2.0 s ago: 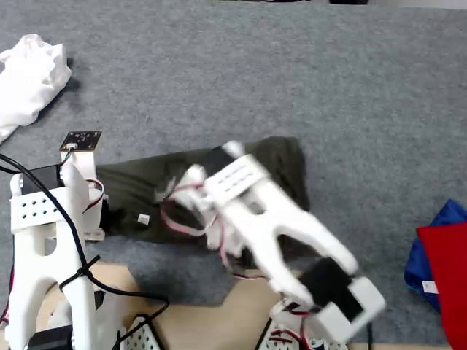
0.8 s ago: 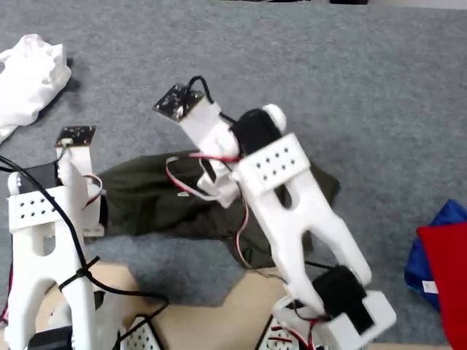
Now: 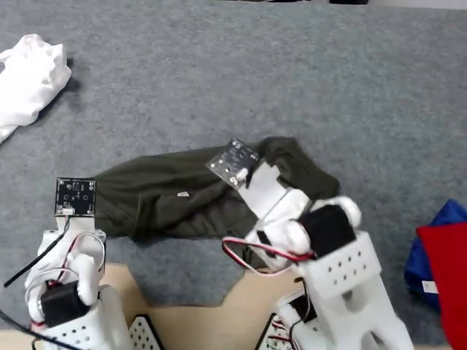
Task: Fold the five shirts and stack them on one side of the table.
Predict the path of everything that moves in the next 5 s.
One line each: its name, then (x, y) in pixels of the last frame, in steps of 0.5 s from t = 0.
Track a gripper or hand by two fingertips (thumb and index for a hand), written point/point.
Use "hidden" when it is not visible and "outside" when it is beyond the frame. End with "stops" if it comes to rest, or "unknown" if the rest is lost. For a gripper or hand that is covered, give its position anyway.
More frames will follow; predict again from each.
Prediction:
olive green printed T-shirt: (217, 198) (217, 198) (217, 198) (221, 212) (228, 230) (228, 230) (228, 230) (226, 233) (227, 238) stops
crumpled white shirt: (28, 84) (28, 84) (28, 84) (26, 101) (24, 124) (24, 124) (24, 124) (25, 123) (28, 120) stops
folded red shirt: (448, 276) (448, 276) (448, 276) (452, 267) (458, 255) (458, 255) (458, 255) (458, 266) (459, 285) (460, 289) (460, 289)
folded blue shirt: (439, 260) (439, 260) (439, 260) (445, 261) (452, 262) (452, 262) (452, 262) (452, 274) (452, 295) (452, 299) (452, 299)
gray felt table mat: (233, 160) (233, 160) (233, 160) (234, 169) (236, 181) (236, 181) (236, 181) (235, 183) (234, 186) stops
left gripper: (82, 246)/(88, 246) (80, 255)/(86, 254) (79, 257)/(85, 255) (79, 257)/(85, 255) (79, 257)/(85, 255) (79, 257)/(85, 255) (79, 257)/(85, 255) (67, 264)/(73, 261) (62, 267)/(68, 264) stops
right gripper: (249, 202)/(255, 198) (260, 218)/(266, 214) (293, 207)/(298, 205) (322, 204)/(328, 203) (337, 205)/(343, 204) (338, 203)/(344, 202) (342, 198)/(348, 198) (342, 201)/(348, 201) (340, 202)/(346, 201) (325, 202)/(331, 201) (321, 203)/(327, 202)
human hand: outside outside outside outside outside outside (419, 349)/(411, 321) (419, 349)/(410, 333) outside outside outside

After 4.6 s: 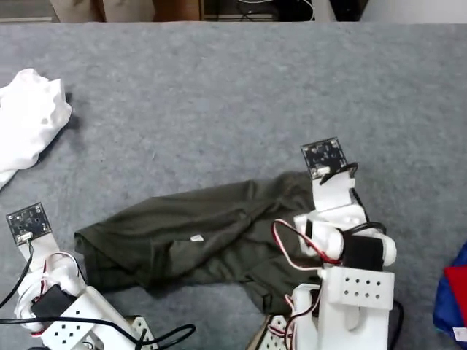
left gripper: (62, 267)/(68, 264) (63, 266)/(69, 263) (64, 265)/(70, 262) (36, 241)/(42, 238) (54, 211)/(64, 209) (104, 210)/(122, 216) (133, 227)/(152, 237) (137, 232)/(157, 243) (140, 234)/(162, 244) (143, 235)/(169, 245) (148, 241)/(155, 244)
right gripper: (321, 202)/(327, 201) (321, 203)/(327, 202) (320, 205)/(326, 203) (332, 171)/(339, 169) (315, 164)/(330, 161) (294, 187)/(316, 176) (290, 200)/(314, 188) (293, 196)/(317, 184) stops

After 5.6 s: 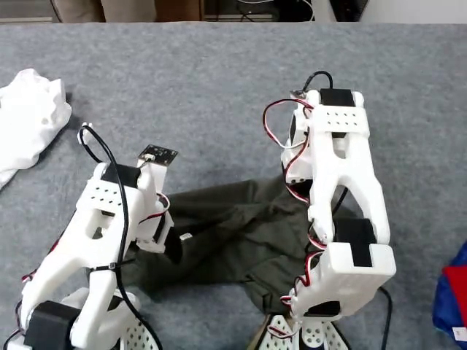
left gripper: (146, 243)/(177, 261) (147, 242)/(177, 258) (152, 229)/(171, 239) (156, 216)/(166, 220) (158, 210)/(163, 212) (158, 210)/(163, 212) (158, 210)/(163, 212) (158, 210)/(163, 212) (156, 215)/(162, 217) (155, 217)/(161, 219) (155, 204)/(161, 206)
right gripper: (293, 195)/(317, 183) (293, 195)/(317, 183) (294, 191)/(318, 180) (295, 187)/(319, 178) (296, 181)/(316, 176) (294, 179)/(313, 176) (301, 174)/(314, 173) (280, 185)/(297, 180) (276, 191)/(298, 185) (279, 194)/(293, 189) (301, 177)/(309, 175)

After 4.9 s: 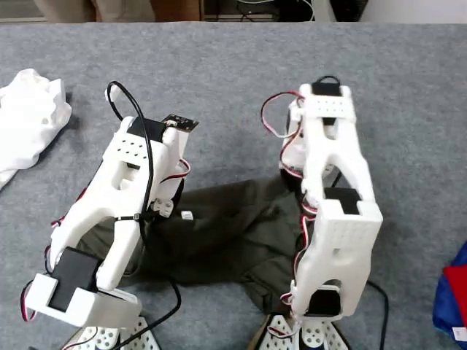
olive green printed T-shirt: (228, 236) (233, 219) (233, 145) (215, 94) (132, 131) (125, 135) (281, 124) (248, 158) (231, 180) (227, 187) (226, 188)
left gripper: (155, 217)/(161, 219) (152, 155)/(158, 156) (111, 70)/(119, 70) (73, 2)/(81, 2) (41, 7)/(51, 7) (104, 0)/(114, 0) (381, 6)/(390, 13) (210, 30)/(219, 34) (134, 97)/(141, 99) (126, 163)/(133, 164) (127, 182)/(134, 183)
right gripper: (298, 187)/(305, 184) (316, 139)/(323, 138) (335, 65)/(344, 63) (350, 7)/(362, 4) (349, 12)/(372, 7) (401, 62)/(425, 58) (444, 118)/(463, 120) (397, 112)/(421, 114) (329, 129)/(356, 127) (277, 151)/(304, 145) (266, 161)/(291, 154)

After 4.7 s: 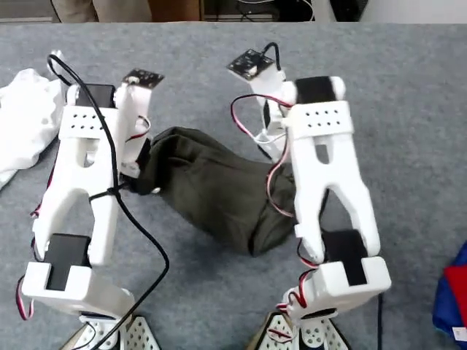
olive green printed T-shirt: (226, 188) (226, 188) (226, 189) (226, 189) (226, 189) (226, 189) (226, 189) (226, 189) (226, 188) (228, 186) (229, 175)
left gripper: (125, 181)/(132, 182) (129, 183)/(135, 184) (132, 185)/(138, 186) (133, 186)/(139, 186) (133, 185)/(139, 186) (133, 185)/(139, 186) (133, 185)/(139, 186) (133, 185)/(139, 186) (133, 185)/(139, 186) (133, 185)/(139, 186) (129, 164)/(136, 165)
right gripper: (265, 157)/(291, 149) (267, 164)/(291, 156) (268, 171)/(291, 163) (267, 172)/(289, 165) (266, 172)/(287, 166) (265, 172)/(284, 167) (267, 174)/(279, 169) (269, 174)/(275, 171) (270, 171)/(277, 168) (279, 157)/(286, 155) (276, 121)/(282, 118)

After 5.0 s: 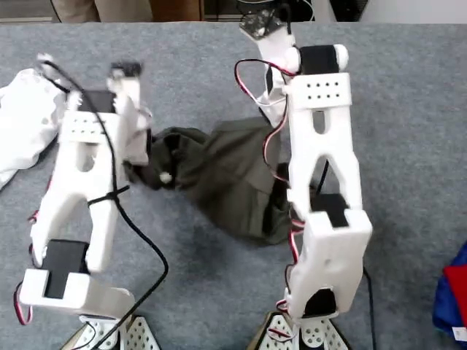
olive green printed T-shirt: (229, 175) (247, 152) (245, 192) (247, 212) (259, 184) (244, 174) (242, 169) (237, 131) (237, 148) (238, 163) (241, 174)
left gripper: (129, 164)/(136, 165) (106, 71)/(115, 73) (32, 117)/(42, 118) (10, 144)/(17, 146) (60, 112)/(70, 113) (112, 84)/(120, 84) (127, 63)/(134, 64) (120, 15)/(128, 15) (130, 60)/(137, 62) (137, 97)/(143, 99) (145, 141)/(151, 142)
right gripper: (276, 121)/(282, 118) (341, 79)/(350, 76) (426, 133)/(433, 134) (462, 146)/(466, 150) (456, 64)/(466, 63) (346, 51)/(353, 50) (328, 43)/(335, 42) (330, 1)/(337, 1) (326, 35)/(333, 34) (327, 75)/(334, 73) (335, 112)/(343, 111)

